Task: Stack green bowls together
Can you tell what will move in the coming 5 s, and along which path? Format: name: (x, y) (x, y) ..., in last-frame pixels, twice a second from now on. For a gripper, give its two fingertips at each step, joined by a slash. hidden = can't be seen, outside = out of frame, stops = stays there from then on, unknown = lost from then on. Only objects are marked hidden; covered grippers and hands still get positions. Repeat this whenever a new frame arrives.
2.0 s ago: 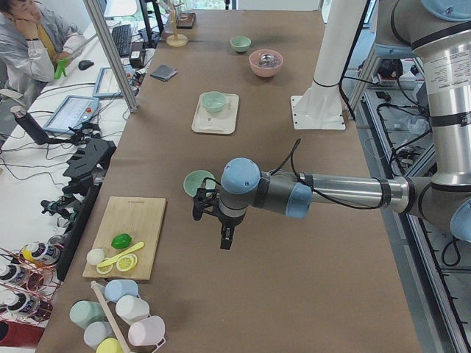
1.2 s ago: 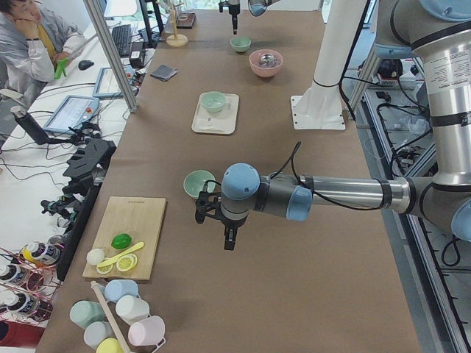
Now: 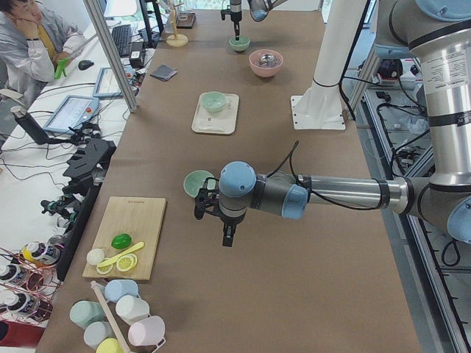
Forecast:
green bowl: (239, 44) (229, 53) (218, 63) (209, 72) (210, 82) (211, 91) (212, 94) (213, 98) stops
green bowl: (199, 184) (199, 184) (199, 184) (199, 184) (199, 184) (199, 184) (199, 185) (199, 185) (199, 186) (201, 173) (209, 136)
left gripper: (227, 246)/(227, 243) (228, 244)/(229, 241) (229, 241)/(230, 238) (230, 238)/(231, 235) (230, 238)/(231, 235) (228, 237)/(229, 233) (218, 220)/(218, 215) (207, 203)/(207, 197) (203, 201)/(204, 196) (204, 188)/(205, 185) (212, 150)/(212, 147)
right gripper: (237, 41)/(238, 39) (228, 50)/(229, 48) (220, 59)/(221, 57) (212, 68)/(214, 67) (213, 78)/(215, 76) (214, 84)/(216, 83) (211, 65)/(215, 64) (207, 46)/(213, 45) (207, 41)/(213, 40) (208, 39)/(213, 38) (211, 37)/(215, 34)

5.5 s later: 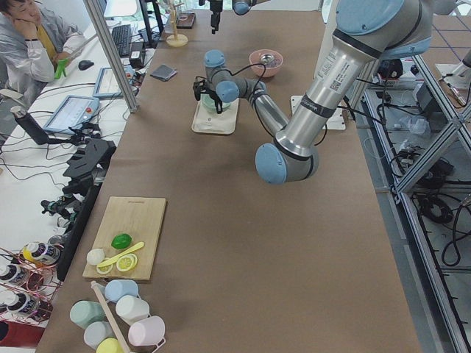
green bowl: (216, 101) (216, 96) (217, 90) (215, 92) (213, 96) hidden hidden hidden hidden (213, 96) (213, 96)
left gripper: (219, 114)/(219, 111) (220, 108)/(220, 105) (220, 102)/(220, 99) (217, 101)/(217, 98) (214, 103)/(214, 99) (211, 122)/(211, 118) (208, 143)/(209, 138) (209, 169)/(211, 165) (211, 199)/(215, 196) (214, 230)/(218, 227) (221, 246)/(227, 243)
right gripper: (213, 34)/(217, 31) (217, 30)/(220, 27) (221, 26)/(224, 23) (222, 25)/(224, 22) (222, 25)/(224, 22) (222, 24)/(224, 21) (222, 22)/(223, 20) (222, 22)/(223, 19) (223, 21)/(224, 18) (224, 21)/(224, 18) (226, 17)/(227, 14)

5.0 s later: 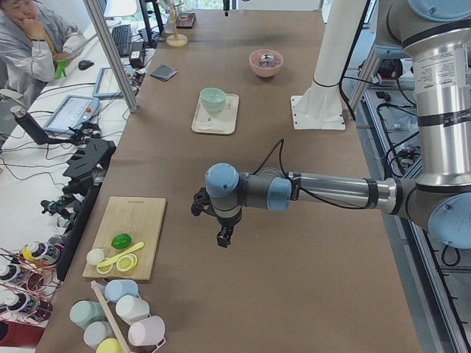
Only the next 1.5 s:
left gripper: (222, 247)/(227, 244) (224, 257)/(229, 253) (224, 260)/(229, 255) (224, 262)/(228, 257)

